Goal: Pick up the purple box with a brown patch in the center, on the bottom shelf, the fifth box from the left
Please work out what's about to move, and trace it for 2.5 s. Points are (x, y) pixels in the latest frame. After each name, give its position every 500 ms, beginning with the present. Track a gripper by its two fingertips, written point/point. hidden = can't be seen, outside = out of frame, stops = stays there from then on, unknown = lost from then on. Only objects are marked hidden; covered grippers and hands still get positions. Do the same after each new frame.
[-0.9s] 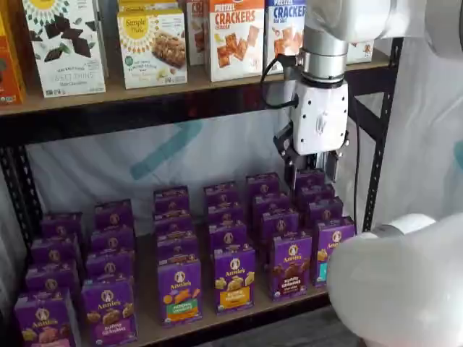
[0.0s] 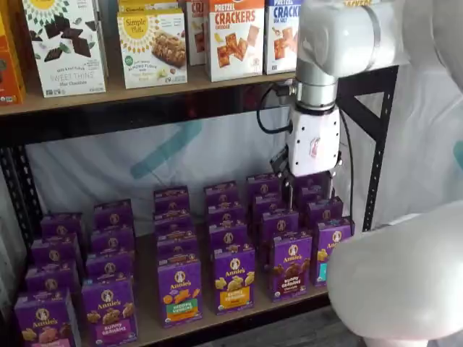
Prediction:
robot gripper: (289, 208)/(328, 200) (287, 225)/(324, 217) (286, 241)/(320, 234) (284, 252)/(316, 245) (281, 258)/(312, 251) (279, 262)/(309, 256)

